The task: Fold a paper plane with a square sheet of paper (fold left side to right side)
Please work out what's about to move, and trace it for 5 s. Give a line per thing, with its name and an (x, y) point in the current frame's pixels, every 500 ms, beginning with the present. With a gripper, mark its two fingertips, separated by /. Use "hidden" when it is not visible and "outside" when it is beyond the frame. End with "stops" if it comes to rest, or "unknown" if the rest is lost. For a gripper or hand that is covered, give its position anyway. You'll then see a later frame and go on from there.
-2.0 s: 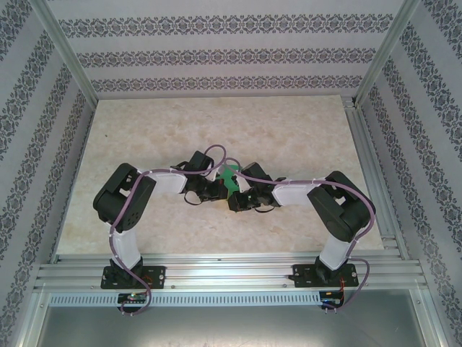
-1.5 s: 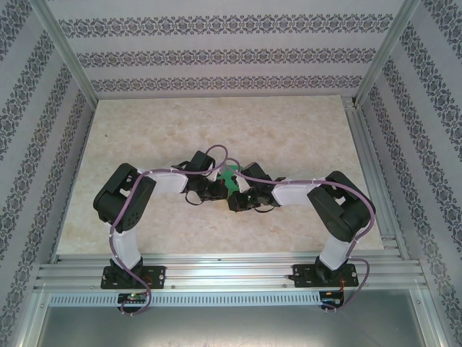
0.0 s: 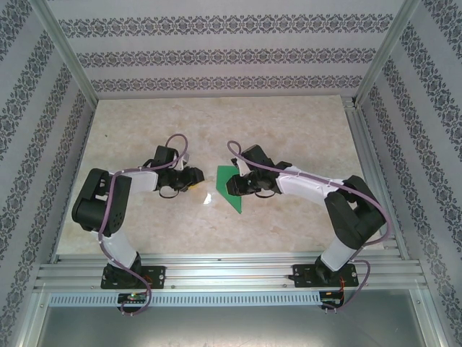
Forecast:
robot's left gripper: (198, 184)/(204, 179) (206, 183)/(213, 179) (213, 183)/(221, 178) (217, 182)/(223, 179) (220, 181)/(223, 179) (220, 181)/(222, 180) (221, 178)/(222, 177) (219, 179)/(223, 177) (215, 154)/(218, 153) (230, 167)/(232, 166) (229, 173)/(230, 172)
robot's right gripper: (228, 190)/(232, 190) (231, 195)/(234, 194) (233, 197)/(236, 197) (235, 198)/(238, 198) (234, 196)/(238, 196) (225, 195)/(235, 193) (219, 193)/(229, 190) (224, 189)/(224, 189) stops

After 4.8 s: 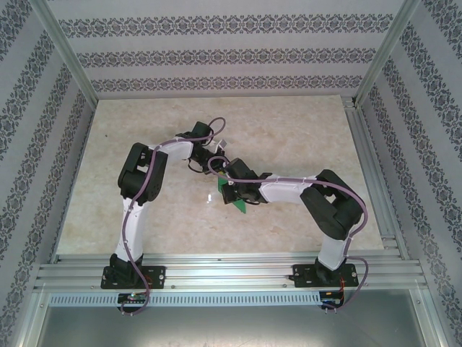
robot's left gripper: (230, 172)/(231, 172) (228, 173)/(229, 173) (228, 173)/(230, 172) (208, 155)/(214, 153) (201, 172)/(207, 175) (214, 154)/(219, 164) (219, 163)/(222, 171) (220, 181)/(222, 192) (225, 179)/(226, 191) (221, 177)/(225, 189) (223, 165)/(226, 167)

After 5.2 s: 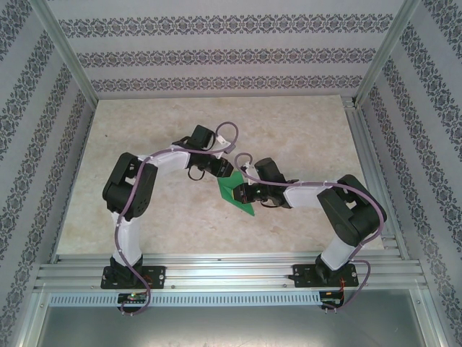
robot's left gripper: (231, 172)/(233, 173) (236, 178)/(237, 178) (233, 182)/(234, 183) (234, 182)/(234, 183) (234, 183)/(234, 183) (234, 183)/(234, 183) (234, 183)/(234, 183) (234, 183)/(234, 183) (234, 183)/(235, 183) (235, 183)/(235, 183) (232, 171)/(236, 172)
robot's right gripper: (232, 195)/(232, 195) (231, 197)/(232, 197) (229, 196)/(232, 195) (225, 200)/(236, 195) (218, 206)/(229, 194) (223, 205)/(232, 194) (226, 201)/(233, 193) (227, 201)/(232, 193) (229, 200)/(233, 195) (228, 203)/(235, 194) (231, 198)/(242, 188)

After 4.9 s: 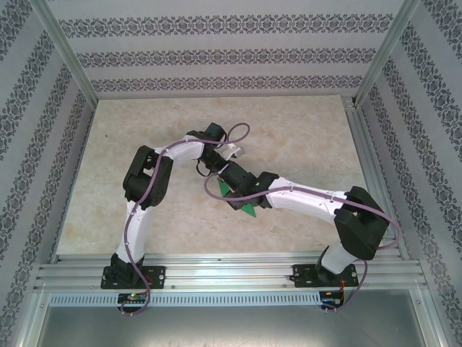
robot's left gripper: (236, 180)/(238, 181) (209, 157)/(214, 157) (207, 178)/(212, 176) (213, 177)/(218, 174) (217, 180)/(223, 176) (220, 182)/(226, 178) (225, 181)/(226, 180) stops
robot's right gripper: (231, 199)/(243, 188) (229, 207)/(240, 197) (236, 201)/(249, 194) (242, 197)/(243, 197) (245, 197)/(245, 197) (247, 198)/(247, 198) (246, 197)/(252, 196) (229, 202)/(240, 195) (230, 207)/(241, 198) (232, 207)/(241, 199) (233, 204)/(241, 197)

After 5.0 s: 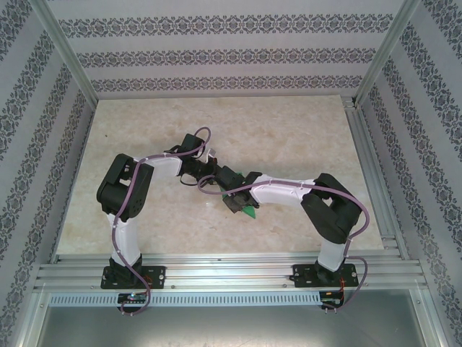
robot's left gripper: (226, 180)/(226, 180) (227, 178)/(228, 178) (227, 178)/(228, 178) (227, 178)/(228, 177) (227, 178)/(228, 177) (225, 177)/(229, 174) (217, 158)/(220, 156) (240, 174)/(241, 173) (237, 181)/(237, 181) stops
robot's right gripper: (233, 204)/(241, 198) (234, 203)/(242, 197) (236, 202)/(242, 198) (239, 198)/(245, 194) (240, 201)/(245, 197) (242, 200)/(242, 200) (240, 204)/(241, 203) (241, 204)/(242, 204) (241, 203)/(242, 203) (240, 201)/(241, 200) (242, 199)/(243, 199)

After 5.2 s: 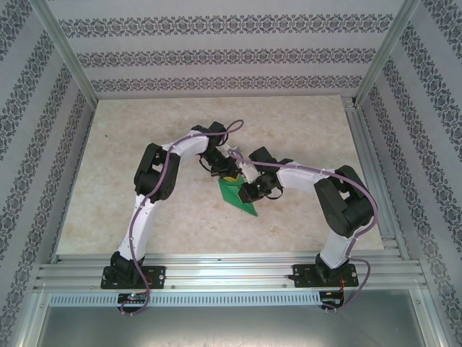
robot's left gripper: (237, 181)/(237, 181) (237, 181)/(237, 181) (236, 181)/(237, 180) (237, 181)/(237, 180) (236, 181)/(237, 180) (236, 181)/(237, 180) (234, 178)/(238, 178) (213, 161)/(216, 160) (221, 190)/(222, 190) (229, 197)/(230, 196) (229, 198)/(229, 198)

